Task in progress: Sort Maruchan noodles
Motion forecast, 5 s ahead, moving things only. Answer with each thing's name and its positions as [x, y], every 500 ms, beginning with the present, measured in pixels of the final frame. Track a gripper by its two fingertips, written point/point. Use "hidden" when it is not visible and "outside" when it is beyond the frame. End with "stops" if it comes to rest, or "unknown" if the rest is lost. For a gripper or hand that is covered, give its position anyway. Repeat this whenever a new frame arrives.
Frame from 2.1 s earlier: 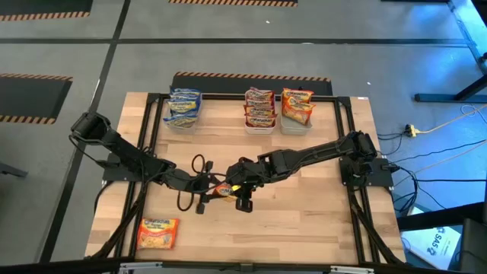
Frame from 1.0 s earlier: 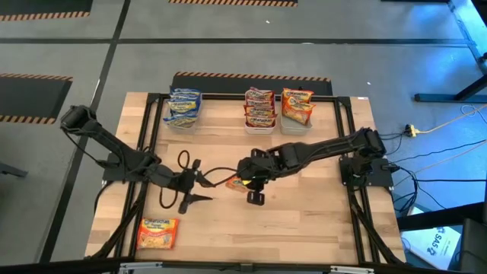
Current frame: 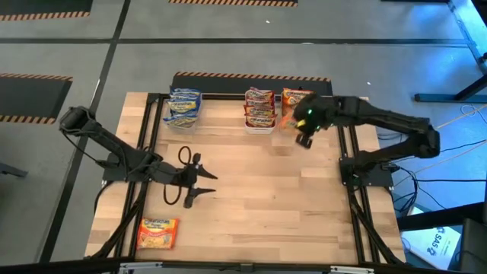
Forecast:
orange Maruchan noodle packet: [291, 122] [294, 111] [296, 110] [297, 114] [298, 116] stops
orange Maruchan noodle packet: [157, 234] [157, 234] [157, 234] [157, 234] [157, 234] [157, 234] [157, 234] [157, 234] [157, 234] [171, 228] [187, 222]
robot's left gripper: [218, 180]/[216, 191] [221, 168]/[221, 179] [221, 168]/[221, 179] [221, 168]/[221, 179] [221, 168]/[221, 179] [221, 168]/[221, 179] [220, 176]/[219, 187] [210, 209]/[206, 219] [163, 229]/[162, 238] [152, 236]/[152, 246] [176, 225]/[174, 235]
robot's right gripper: [295, 129]/[296, 126] [302, 112]/[304, 109] [298, 118]/[298, 116] [296, 119]/[297, 117] [298, 117]/[301, 109] [298, 115]/[302, 106] [266, 161]/[268, 151] [244, 228]/[242, 216] [238, 244]/[237, 232] stops

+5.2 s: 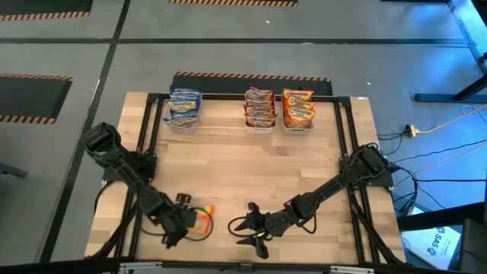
orange Maruchan noodle packet: [194, 219] [202, 214] [210, 209] [210, 208] [211, 208] [211, 208] [211, 209] [210, 210] [209, 211] [214, 216] [225, 205]
robot's left gripper: [187, 218]/[184, 228] [209, 205]/[205, 214] [192, 209]/[191, 219] [200, 214]/[198, 224] [201, 213]/[200, 223] [201, 212]/[200, 222] [201, 212]/[200, 221] [201, 212]/[200, 221] [201, 212]/[200, 222] [198, 217]/[195, 228] [192, 212]/[190, 223]
robot's right gripper: [236, 242]/[235, 231] [231, 236]/[230, 225] [223, 215]/[224, 206] [223, 193]/[229, 184] [217, 203]/[223, 196] [211, 206]/[217, 200] [211, 212]/[217, 205] [210, 211]/[215, 206] [209, 208]/[212, 206] [211, 210]/[212, 208] [221, 199]/[222, 196]

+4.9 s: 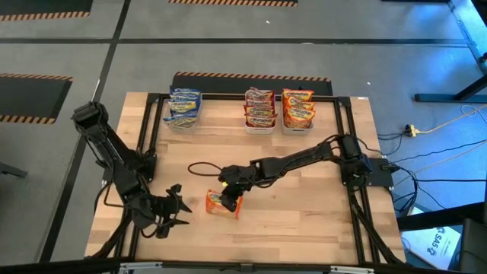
orange Maruchan noodle packet: [224, 204] [226, 212] [226, 211] [227, 211] [227, 211] [227, 210] [229, 211] [229, 209] [228, 207] [242, 203] [259, 187]
robot's left gripper: [192, 213]/[189, 223] [195, 212]/[193, 223] [216, 224]/[214, 235] [224, 229]/[223, 239] [224, 230]/[222, 241] [225, 226]/[224, 236] [225, 225]/[224, 235] [226, 223]/[225, 233] [220, 226]/[219, 237] [207, 228]/[204, 239] [212, 212]/[210, 223]
robot's right gripper: [220, 199]/[221, 196] [223, 201]/[224, 197] [224, 195]/[227, 185] [225, 198]/[228, 190] [226, 201]/[229, 193] [226, 206]/[229, 198] [226, 209]/[229, 201] [226, 217]/[228, 209] [225, 212]/[226, 209] [241, 210]/[241, 205] [258, 194]/[258, 189]

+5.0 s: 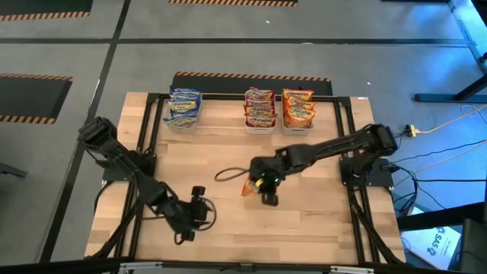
orange Maruchan noodle packet: [259, 187] [285, 139] [297, 111] [298, 111] [299, 115] [300, 118] [303, 124] stops
robot's left gripper: [212, 212]/[210, 223] [217, 191]/[215, 201] [217, 188]/[216, 199] [218, 187]/[218, 197] [220, 182]/[220, 192] stops
robot's right gripper: [258, 194]/[258, 189] [286, 150]/[287, 146] [302, 117]/[304, 112] [299, 118]/[301, 113] [302, 128]/[302, 123] [303, 130]/[304, 126] [300, 137]/[300, 133] [300, 136]/[301, 132] [300, 137]/[301, 133] [302, 134]/[306, 123] [301, 136]/[305, 125]

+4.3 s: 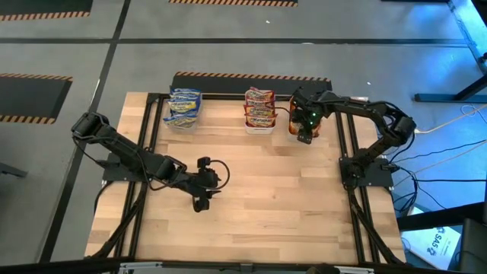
robot's left gripper: [221, 181]/[221, 191] [221, 181]/[221, 191] [226, 183]/[225, 193] [223, 187]/[223, 187] [216, 171]/[216, 173] [210, 170]/[210, 172] [201, 155]/[201, 156] [194, 148]/[194, 150] [192, 145]/[192, 146] stops
robot's right gripper: [302, 136]/[305, 128] [303, 132]/[307, 121] [289, 154]/[291, 141] [286, 173]/[285, 171] [293, 163]/[293, 161] [294, 167]/[294, 165] [300, 163]/[300, 161] [303, 156]/[303, 154] [304, 166]/[304, 164] stops

